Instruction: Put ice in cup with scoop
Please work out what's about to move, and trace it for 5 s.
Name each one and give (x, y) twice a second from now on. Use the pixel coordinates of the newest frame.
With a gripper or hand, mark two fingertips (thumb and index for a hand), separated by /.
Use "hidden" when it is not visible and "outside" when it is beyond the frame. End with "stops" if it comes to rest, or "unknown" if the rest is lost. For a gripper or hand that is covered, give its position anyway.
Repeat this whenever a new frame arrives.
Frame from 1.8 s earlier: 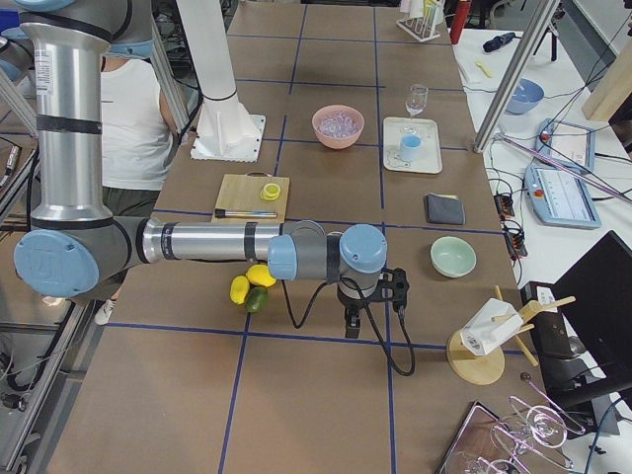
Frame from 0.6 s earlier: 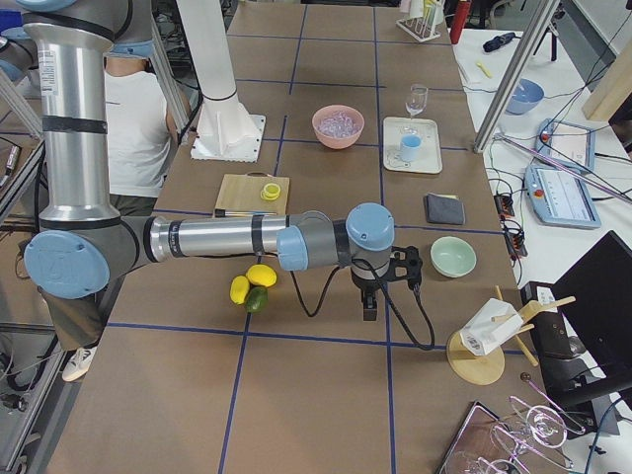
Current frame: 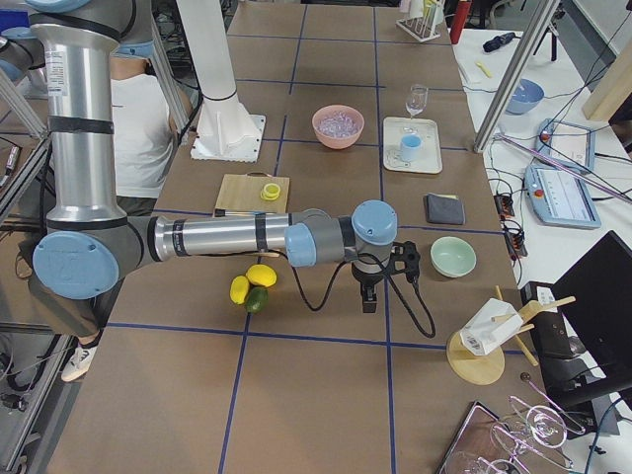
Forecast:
metal scoop: hidden hidden hidden (341, 246) (341, 246) (341, 246) (347, 239) (357, 223) (373, 193) (376, 174) (376, 157)
human hand on the right: outside outside outside outside (79, 67)/(69, 67) (79, 67)/(69, 67) outside outside (77, 78)/(70, 85) (87, 76)/(81, 79) (98, 74)/(95, 71)
robot's left gripper: outside/(375, 3) (387, 11)/(372, 16) (389, 12)/(373, 17) (388, 16)/(372, 21) (388, 16)/(372, 21) (388, 16)/(371, 20) (388, 15)/(371, 20) (383, 26)/(366, 30) (374, 59)/(354, 60) (373, 64)/(352, 67) (367, 70)/(347, 71)
robot's right gripper: (365, 273)/(367, 306) (356, 242)/(356, 271) (333, 224)/(328, 249) (319, 222)/(312, 245) (312, 229)/(306, 251) (310, 235)/(306, 251) (310, 240)/(308, 245) (323, 217)/(321, 222) (338, 196)/(338, 202) (359, 172)/(360, 178) (371, 160)/(373, 165)

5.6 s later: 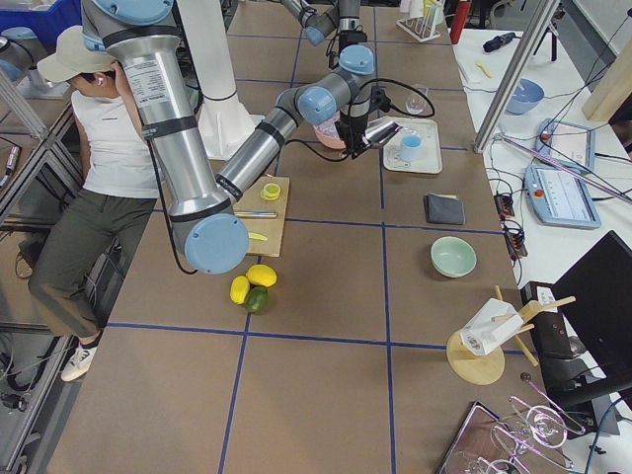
metal scoop: (376, 135) (366, 134) (356, 132) (348, 130) (344, 128) (341, 128) (340, 126) (339, 123) stops
human hand on the right: (113, 71)/(112, 62) (112, 76)/(106, 68) (112, 80)/(100, 74) (110, 82)/(96, 76) (106, 81)/(93, 76) (104, 80)/(90, 78) (102, 80)/(87, 78) (102, 81)/(88, 78) (98, 81)/(82, 77) (99, 79)/(83, 76) (101, 76)/(86, 74)
robot's left gripper: (357, 82)/(338, 82) (349, 96)/(329, 97) (345, 105)/(325, 105) (348, 112)/(327, 111) stops
robot's right gripper: (350, 154)/(354, 158) (339, 154)/(344, 157) (338, 152)/(343, 154) (335, 149)/(341, 150) (329, 146)/(335, 147) (330, 140)/(336, 140) (332, 134)/(338, 135) (332, 130)/(338, 131) stops

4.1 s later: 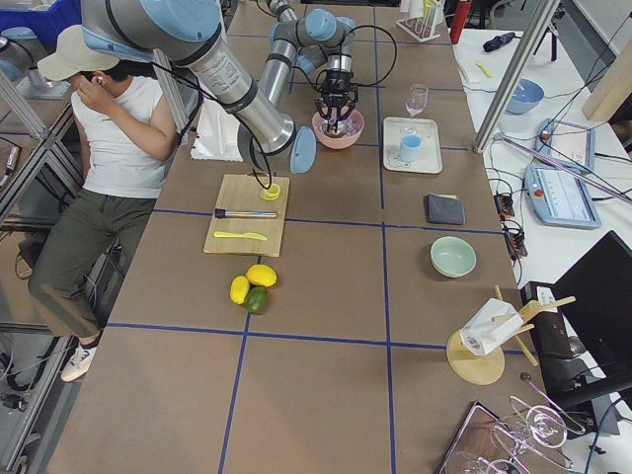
human hand on the right: (98, 81)/(81, 77) (100, 78)/(84, 75) (101, 76)/(86, 74) (114, 72)/(101, 66) (117, 74)/(104, 67) (111, 78)/(100, 72) (110, 76)/(99, 71) (108, 75)/(99, 69) (112, 73)/(102, 69) (113, 77)/(101, 75) (109, 85)/(96, 85)

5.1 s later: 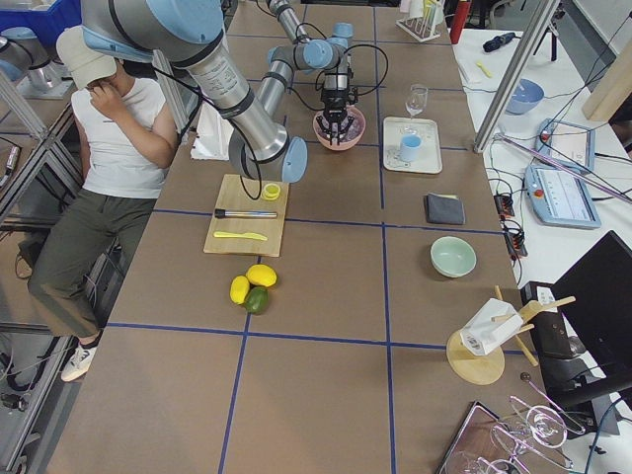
metal scoop: (338, 130) (338, 132) (339, 132) (340, 132) (343, 130) (346, 127) (351, 123) (370, 103) (391, 124) (410, 132) (405, 135)
human hand on the right: (109, 86)/(95, 86) (111, 88)/(98, 85) (115, 89)/(99, 85) (123, 88)/(97, 87) outside outside outside outside outside outside outside
robot's right gripper: (331, 146)/(337, 146) (330, 152)/(336, 152) (331, 152)/(337, 152) (332, 151)/(338, 151) (332, 149)/(337, 150) (333, 147)/(338, 148) (338, 142)/(344, 143) (350, 127)/(355, 129) (367, 143)/(372, 146) (385, 144)/(389, 147) (384, 143)/(388, 146)

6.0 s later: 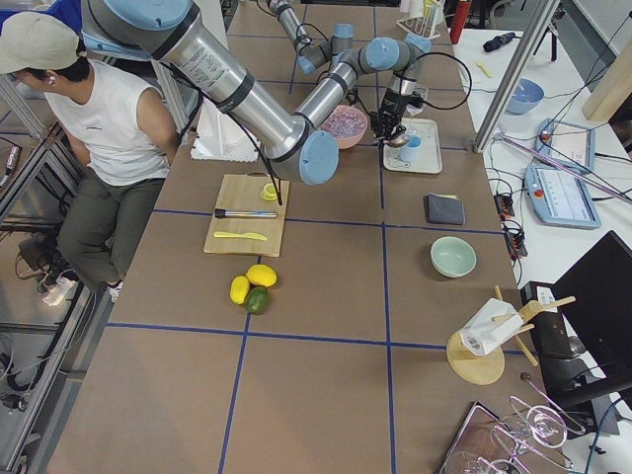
metal scoop: (396, 139) (397, 137) (397, 136) (396, 136) (390, 142) (387, 150) (394, 167) (400, 183) (404, 200) (405, 215) (402, 232)
human hand on the right: outside outside outside (117, 227)/(120, 237) (109, 215)/(110, 225) (103, 206)/(102, 216) stops
robot's left gripper: (349, 115)/(329, 114) (349, 115)/(329, 114) (349, 115)/(329, 114) (349, 114)/(329, 114) (350, 114)/(329, 113) (355, 106)/(335, 105) (375, 72)/(355, 75) (395, 29)/(378, 42) (400, 9)/(388, 27) (398, 10)/(386, 25) (407, 3)/(394, 17)
robot's right gripper: (375, 146)/(379, 149) (375, 142)/(380, 145) (376, 141)/(381, 143) (377, 139)/(382, 141) (377, 140)/(383, 142) (365, 158)/(370, 161) (358, 173)/(363, 176) (364, 197)/(369, 201) (372, 214)/(376, 218) (370, 229)/(373, 234) (361, 241)/(364, 246)

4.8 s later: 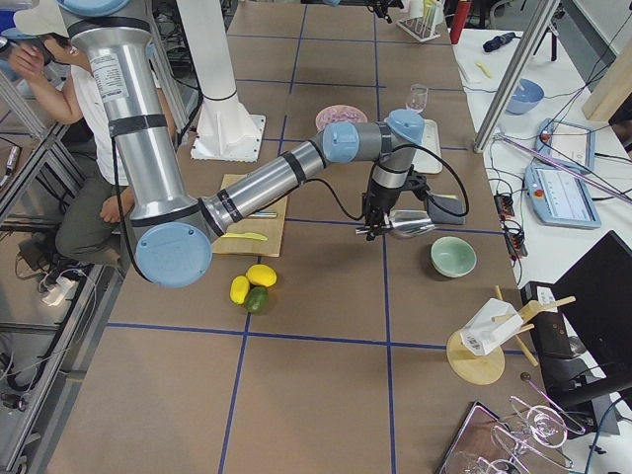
metal scoop: (406, 224) (396, 241) (383, 253) (363, 253) (343, 253) (337, 254) stops
robot's left gripper: (402, 9)/(391, 23) (403, 0)/(390, 13) (396, 2)/(384, 14) (394, 3)/(383, 15) (395, 2)/(383, 14) (395, 2)/(384, 14) (396, 2)/(384, 14) (396, 2)/(385, 14) outside/(386, 8) outside outside
robot's right gripper: (366, 234)/(369, 240) (354, 252)/(357, 258) (344, 254)/(345, 260) (324, 239)/(323, 244) (305, 247)/(304, 252) (301, 249)/(299, 254) (302, 244)/(299, 259) (312, 232)/(307, 255) (330, 250)/(331, 278) (331, 288)/(335, 320) (334, 295)/(336, 329)

